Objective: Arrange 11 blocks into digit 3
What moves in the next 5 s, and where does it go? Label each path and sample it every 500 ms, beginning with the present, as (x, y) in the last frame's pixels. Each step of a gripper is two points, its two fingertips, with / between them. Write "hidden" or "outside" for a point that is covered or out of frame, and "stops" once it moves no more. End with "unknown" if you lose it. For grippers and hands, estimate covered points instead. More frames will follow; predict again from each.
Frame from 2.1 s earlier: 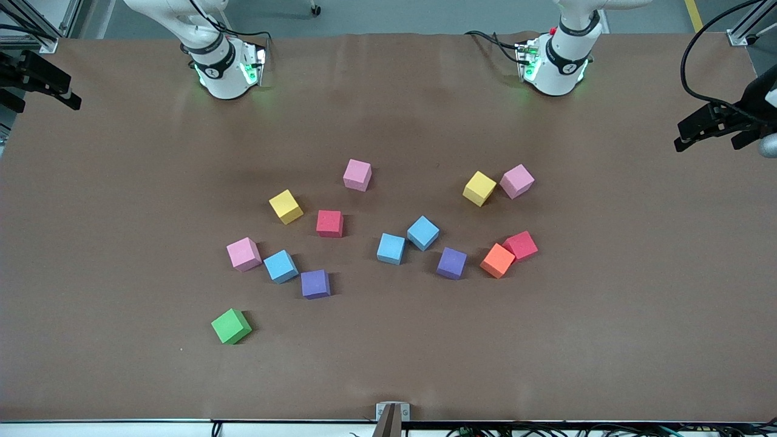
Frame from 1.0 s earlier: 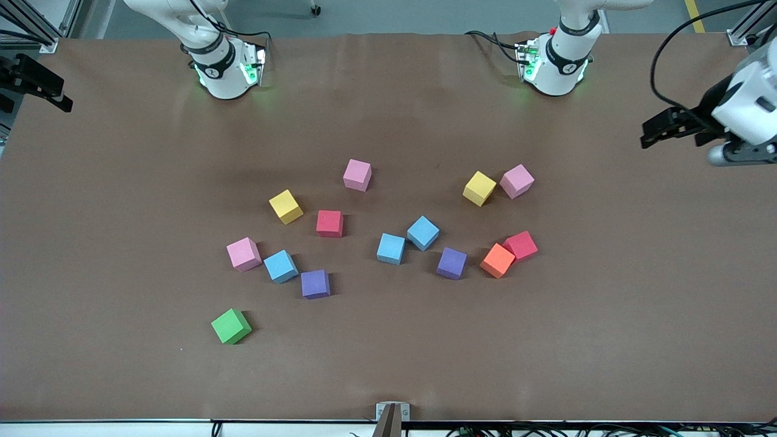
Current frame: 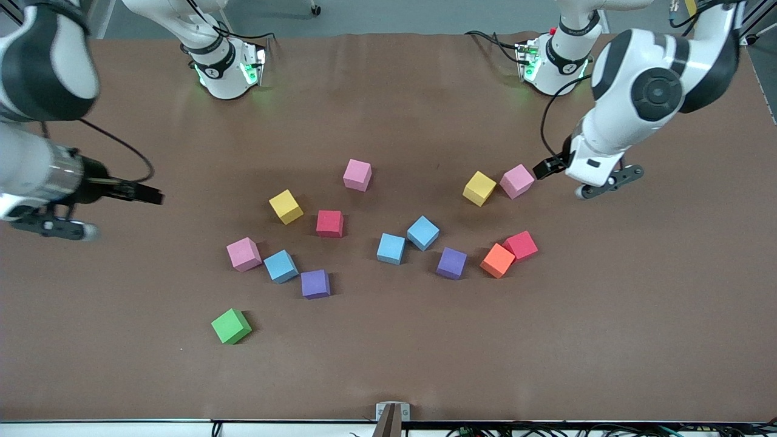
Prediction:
pink cube: (357, 175) (357, 175) (357, 175) (357, 175) (357, 175) (357, 175) (357, 175) (357, 176) (355, 178) (320, 189) (275, 183)
pink cube: (517, 181) (517, 181) (517, 181) (517, 181) (515, 184) (510, 176) hidden hidden (413, 141) (402, 148) (388, 152)
robot's left gripper: (541, 176)/(575, 161) (517, 179)/(545, 163) (513, 186)/(537, 167) (508, 187)/(531, 169) (508, 190)/(523, 177) (505, 182)/(519, 172) (482, 154)/(500, 146) (438, 145)/(456, 142) (406, 139)/(424, 138) (394, 146)/(412, 145) (381, 149)/(397, 149)
robot's right gripper: (123, 192)/(163, 200) (226, 190)/(262, 202) (284, 186)/(317, 195) (313, 189)/(344, 197) (331, 180)/(361, 189) (338, 176)/(368, 184) (342, 175)/(370, 182) (346, 172)/(372, 178) (349, 175)/(365, 180) (312, 181)/(326, 191) (254, 178)/(266, 192)

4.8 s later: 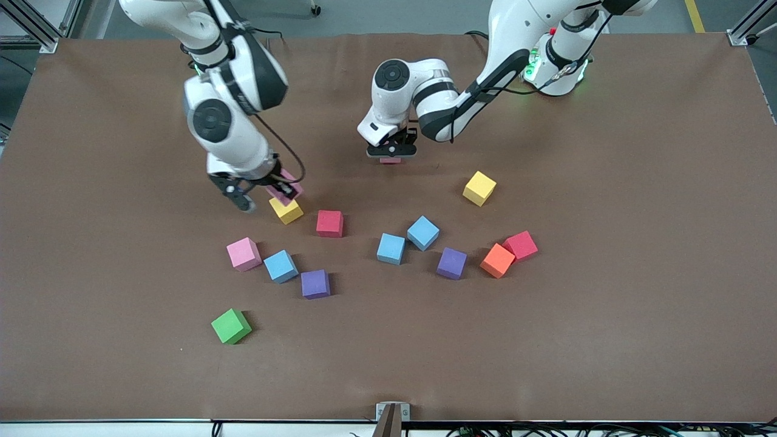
pink cube: (284, 186) (255, 177) (251, 164) (255, 162) (264, 162) (291, 165) (320, 163) (336, 160) (344, 161) (351, 163) (356, 163)
robot's left gripper: (383, 148)/(400, 148) (377, 152)/(393, 152) (374, 157)/(391, 156) (369, 160)/(398, 159) (381, 173)/(412, 172) (395, 181)/(428, 179) (431, 191)/(464, 193) (456, 188)/(487, 196) (462, 184)/(492, 195) stops
robot's right gripper: (274, 181)/(287, 194) (245, 171)/(256, 185) (245, 157)/(253, 174) (248, 151)/(252, 169) (257, 155)/(258, 173) (292, 163)/(292, 180) (319, 155)/(320, 171) (335, 153)/(336, 169) (344, 154)/(345, 169) (353, 157)/(354, 173) (355, 157)/(356, 172)

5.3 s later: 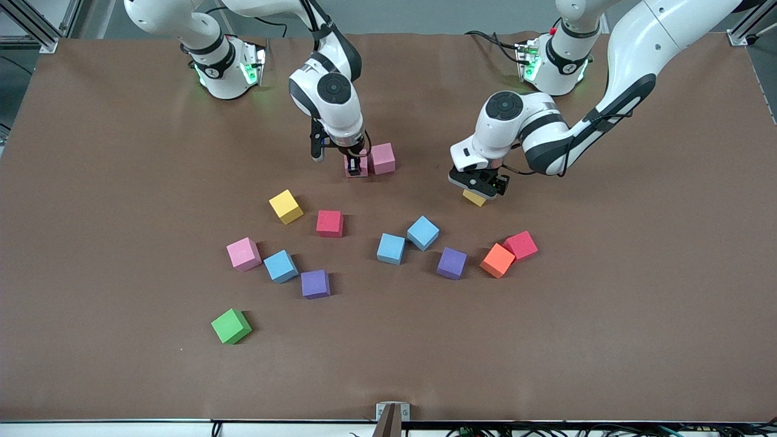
yellow cube: (480, 188) (477, 188) (467, 185) hidden (415, 172) (414, 174) (413, 174) (411, 172) (414, 170) stops
robot's left gripper: (464, 181)/(492, 194) (469, 186)/(487, 194) (460, 182)/(478, 187) (425, 167)/(445, 167) (410, 174)/(428, 166) (413, 180)/(426, 166) (415, 180)/(422, 163) (416, 178)/(419, 160) (420, 177)/(421, 159) (422, 174)/(422, 157) (420, 170)/(420, 153)

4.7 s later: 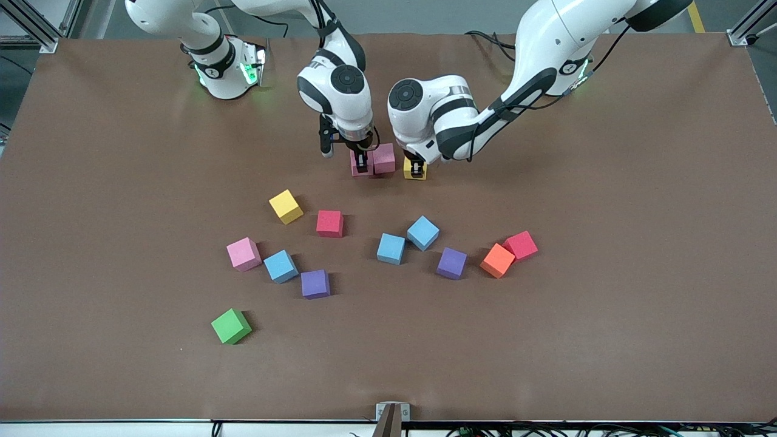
robot's left gripper: (421, 173)/(421, 155) (419, 170)/(419, 153) (416, 170)/(417, 152) (413, 165)/(413, 148) (411, 163)/(412, 147) (411, 164)/(412, 147) (410, 168)/(412, 141) (408, 168)/(410, 140) (412, 177)/(416, 149) (432, 200)/(443, 173) (448, 216)/(472, 194)
robot's right gripper: (361, 155)/(363, 170) (361, 155)/(363, 170) (361, 155)/(363, 170) (361, 148)/(363, 174) (360, 148)/(362, 173) (359, 148)/(361, 174) (354, 146)/(358, 173) (352, 147)/(355, 174) (343, 144)/(347, 172) (308, 164)/(314, 194) (242, 206)/(246, 238)

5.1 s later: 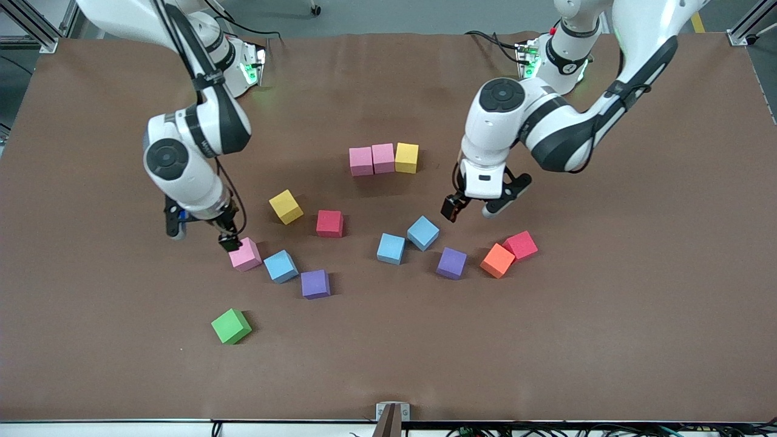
pink cube: (244, 254) (244, 254) (244, 254) (245, 254) (249, 249) (261, 232) (293, 210) (338, 188) hidden hidden hidden
robot's left gripper: (454, 220)/(479, 199) (489, 227)/(524, 212) (538, 239)/(578, 227) (600, 252)/(641, 239) (623, 248)/(667, 238) (635, 248)/(681, 242) (630, 256)/(678, 252) (635, 258)/(682, 254) (662, 243)/(711, 239) (648, 232)/(694, 229) (623, 216)/(663, 213)
robot's right gripper: (232, 214)/(235, 246) (217, 237)/(226, 267) (227, 238)/(237, 267) (232, 244)/(242, 268) (235, 249)/(245, 265) (241, 233)/(259, 239) (280, 211)/(301, 211) (331, 195)/(351, 192) (338, 193)/(357, 191) (343, 195)/(361, 194) (349, 190)/(367, 190)

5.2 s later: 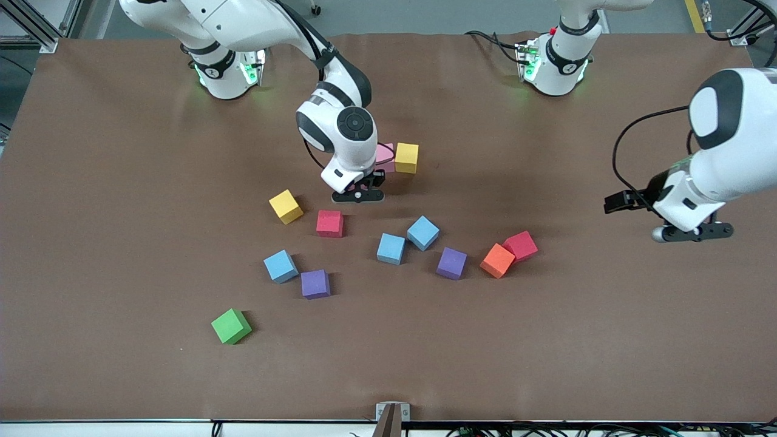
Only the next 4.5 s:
robot's left gripper: (607, 210)/(646, 207) (575, 215)/(611, 209) (539, 226)/(573, 218) (503, 226)/(535, 217) (504, 231)/(535, 222) (503, 236)/(533, 227) (510, 252)/(539, 241) (509, 255)/(539, 243) (512, 252)/(542, 240) (506, 239)/(536, 228)

